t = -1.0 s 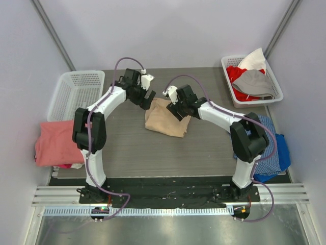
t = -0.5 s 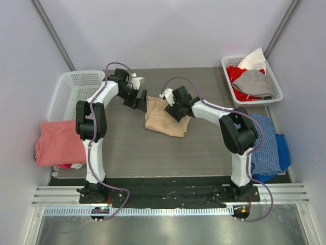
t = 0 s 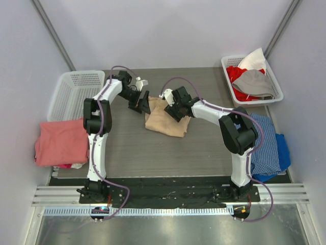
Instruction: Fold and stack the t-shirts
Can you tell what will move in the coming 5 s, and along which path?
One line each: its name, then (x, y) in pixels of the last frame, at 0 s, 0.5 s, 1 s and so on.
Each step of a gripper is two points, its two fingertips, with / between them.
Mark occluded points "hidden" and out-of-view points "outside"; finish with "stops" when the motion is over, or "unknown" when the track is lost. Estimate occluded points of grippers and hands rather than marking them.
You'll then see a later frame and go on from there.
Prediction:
folded tan t-shirt: (167, 117) (167, 117) (169, 119) (169, 120) (170, 120) (170, 121) (162, 120) (141, 117) (119, 120) (90, 128) (76, 133)
robot's left gripper: (142, 113)/(151, 113) (145, 114)/(152, 113) (152, 117)/(159, 117) (154, 121)/(158, 121) (157, 123)/(157, 123) (156, 124)/(156, 124) (149, 121)/(149, 121) (132, 118)/(132, 118) (109, 120)/(110, 120) (77, 130)/(77, 130) (57, 139)/(57, 139)
robot's right gripper: (176, 117)/(182, 109) (175, 118)/(182, 110) (176, 119)/(182, 110) (177, 119)/(183, 110) (178, 120)/(184, 111) (184, 116)/(190, 106) (193, 115)/(200, 106) (195, 121)/(201, 112) (195, 122)/(201, 113) stops

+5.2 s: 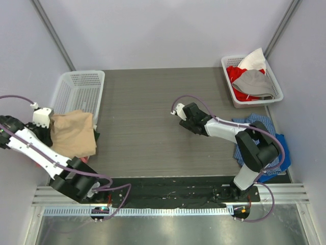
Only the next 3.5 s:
folded tan t-shirt: (72, 134) (67, 134) (61, 134) (61, 134) (59, 136) (58, 138) stops
robot's left gripper: (51, 143)/(52, 143) (45, 143)/(45, 143) (37, 144)/(38, 144) (25, 141)/(42, 140) (32, 125)/(55, 125) (80, 107)/(97, 107) (104, 96)/(121, 95) (113, 86)/(131, 88)
robot's right gripper: (195, 126)/(201, 116) (195, 126)/(201, 117) (195, 126)/(201, 117) (195, 128)/(201, 119) (195, 127)/(202, 118) (196, 107)/(207, 100) (198, 92)/(214, 86) (203, 88)/(219, 84)

